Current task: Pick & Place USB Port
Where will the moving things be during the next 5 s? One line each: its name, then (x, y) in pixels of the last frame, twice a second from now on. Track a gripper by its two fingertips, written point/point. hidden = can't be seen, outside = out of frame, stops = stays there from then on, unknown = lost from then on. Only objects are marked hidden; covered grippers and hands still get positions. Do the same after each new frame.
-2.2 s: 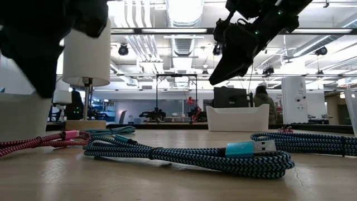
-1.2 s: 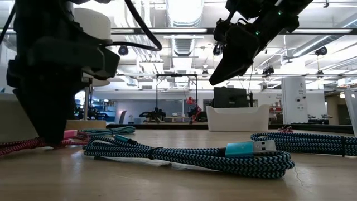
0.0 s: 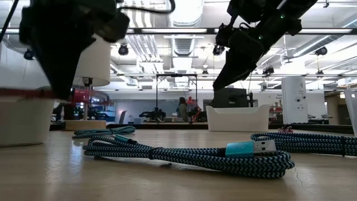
red braided USB cable: (50, 95) (40, 50) (25, 44) (7, 63) hidden hidden hidden hidden hidden hidden hidden
robot's left gripper: (63, 93)/(64, 93) (47, 52)/(47, 52) (32, 29)/(32, 29) outside outside outside outside outside (12, 84)/(14, 84) (84, 44)/(86, 43) (93, 59)/(96, 60)
robot's right gripper: (214, 87)/(214, 88) (213, 87)/(214, 88) (213, 87)/(214, 88) (212, 86)/(213, 87) (212, 85)/(212, 87) (211, 85)/(212, 86) (210, 84)/(211, 85) (210, 84)/(211, 85) (210, 83)/(211, 85) (225, 95)/(229, 98) (259, 104)/(266, 106)

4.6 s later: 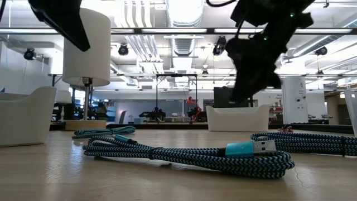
teal braided USB cable: (104, 132) (104, 132) (104, 132) (105, 132) (106, 132) (105, 132) (117, 110) (138, 74) (159, 37) (165, 24) (164, 18)
robot's left gripper: (86, 47)/(88, 46) (93, 63)/(96, 64) (109, 92)/(112, 93) (107, 121)/(110, 122) (119, 118)/(122, 118) (116, 126)/(120, 127) (123, 123)/(123, 124) (148, 65)/(148, 65) (166, 17)/(166, 16) (173, 11)/(173, 11) (174, 5)/(174, 4)
robot's right gripper: (233, 99)/(237, 101) (260, 104)/(267, 106) (261, 105)/(267, 106) (259, 104)/(265, 105) (259, 104)/(264, 105) (252, 101)/(257, 103) (214, 76)/(217, 77) (206, 30)/(207, 33) (191, 21)/(192, 26) (170, 33)/(172, 37) (166, 16)/(168, 21)

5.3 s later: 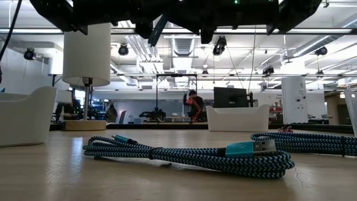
teal braided USB cable: (165, 17) (166, 21) (184, 32) (257, 34) (330, 36) (353, 59) hidden hidden hidden hidden hidden
robot's left gripper: (174, 0)/outside (175, 5)/(175, 3) (175, 22)/(175, 18) (174, 34)/(174, 29) (173, 38)/(173, 34) (171, 43)/(171, 39) (175, 35)/(175, 31) stops
robot's right gripper: (165, 12)/(166, 17) (165, 20)/(165, 20) (180, 35)/(180, 35) (255, 48)/(255, 48) outside outside outside outside outside outside outside

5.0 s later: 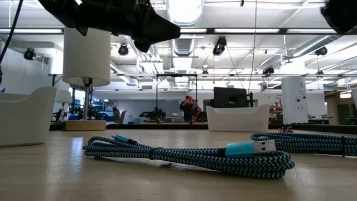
teal braided USB cable: (317, 143) (317, 143) (317, 143) (317, 143) (318, 143) (319, 111) (335, 68) (355, 71) hidden hidden hidden
robot's right gripper: outside (334, 68)/(340, 75) (313, 92)/(313, 100) (349, 134)/(344, 133) (347, 155)/(342, 152) outside outside outside outside outside outside

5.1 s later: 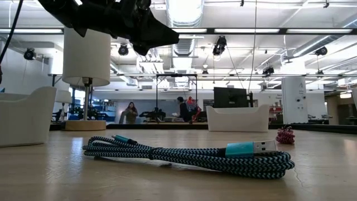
red braided USB cable: (285, 135) (285, 135) (285, 135) (286, 135) (291, 135) (297, 136) (280, 126) (255, 76) (228, 37) (205, 23) (207, 20)
robot's left gripper: (174, 39)/(175, 36) (174, 39)/(175, 36) (174, 40)/(174, 37) (174, 40)/(174, 37) (174, 40)/(174, 37) (174, 40)/(174, 37) (174, 42)/(174, 39) (172, 46)/(172, 43) (172, 46)/(172, 42) (183, 38)/(182, 33) (196, 18)/(194, 6)
robot's right gripper: outside outside (317, 59)/(325, 66) (290, 98)/(299, 101) (277, 120)/(287, 122) (282, 137)/(292, 137) (270, 131)/(271, 131) (229, 69)/(230, 70) (221, 34)/(221, 34) outside outside

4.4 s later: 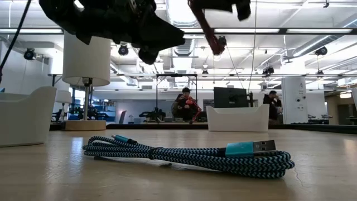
red braided USB cable: (204, 23) (207, 21) (209, 18) (209, 18) (209, 19) (201, 28) (159, 45) (73, 45) (21, 61) hidden hidden
white plastic bin: (20, 117) (20, 117) (20, 117) (20, 117) (20, 117) (20, 117) (20, 117) (20, 117) (20, 117) (18, 112) (15, 102)
robot's left gripper: (180, 41)/(180, 36) (193, 22)/(191, 12) (205, 27)/(205, 14) (205, 16)/(205, 10) (205, 16)/(205, 14) (204, 26)/(204, 25) (163, 51)/(163, 51) (86, 43)/(86, 41) (3, 57)/(3, 56) outside outside
robot's right gripper: (192, 6)/(193, 6) outside outside outside outside outside/(196, 1) outside/(197, 5) (194, 3)/(197, 10) (195, 8)/(198, 14) stops

